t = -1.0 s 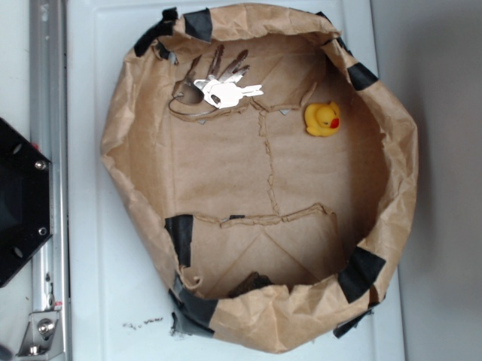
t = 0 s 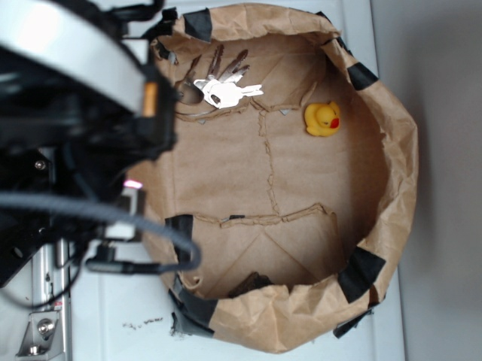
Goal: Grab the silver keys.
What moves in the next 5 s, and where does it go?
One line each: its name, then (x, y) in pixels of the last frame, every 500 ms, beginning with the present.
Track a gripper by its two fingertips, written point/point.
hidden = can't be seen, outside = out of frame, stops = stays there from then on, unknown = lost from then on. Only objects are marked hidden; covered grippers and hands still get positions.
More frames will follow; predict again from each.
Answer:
robot's right gripper: (136, 103)/(131, 207) (209, 97)/(206, 185) (244, 95)/(241, 173) (244, 95)/(241, 173) (236, 88)/(234, 163) (212, 61)/(203, 133) (186, 78)/(169, 148) (168, 100)/(152, 169) (213, 100)/(206, 171) (193, 89)/(183, 160) (208, 86)/(200, 155)

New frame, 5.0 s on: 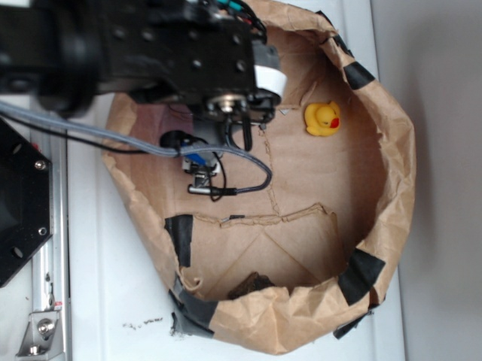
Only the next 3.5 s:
robot's right gripper: (208, 86)/(200, 155) (214, 85)/(208, 151) (215, 84)/(207, 150) (209, 86)/(201, 148) (209, 103)/(207, 131) (208, 112)/(206, 129) (206, 140)/(205, 159) (255, 198)/(255, 221)

